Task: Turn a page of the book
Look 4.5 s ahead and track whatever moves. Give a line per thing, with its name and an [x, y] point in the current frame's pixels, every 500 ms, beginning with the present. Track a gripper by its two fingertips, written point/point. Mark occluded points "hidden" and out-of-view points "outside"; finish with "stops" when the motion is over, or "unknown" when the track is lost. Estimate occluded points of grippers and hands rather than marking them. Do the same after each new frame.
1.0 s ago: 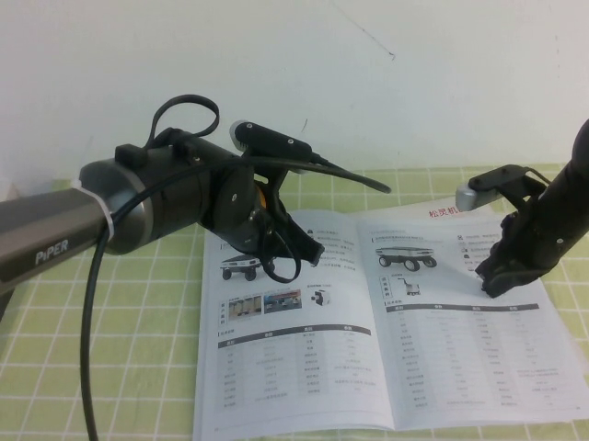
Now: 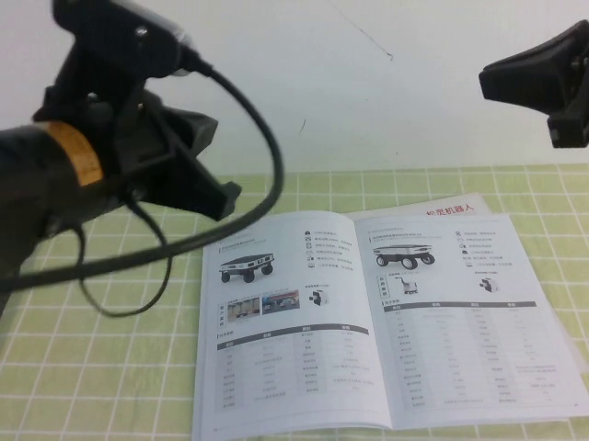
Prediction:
robot's left gripper: [204, 121]/[204, 121] [77, 217]/[77, 217] [52, 357]/[52, 357] [57, 386]/[57, 386] [57, 386]/[57, 386] [57, 387]/[57, 387] [57, 388]/[57, 388] [56, 394]/[56, 394] [56, 395]/[56, 395] [42, 382]/[42, 382]
robot's right gripper: [494, 78]/[494, 78] [565, 73]/[565, 73] outside outside outside outside outside outside stops

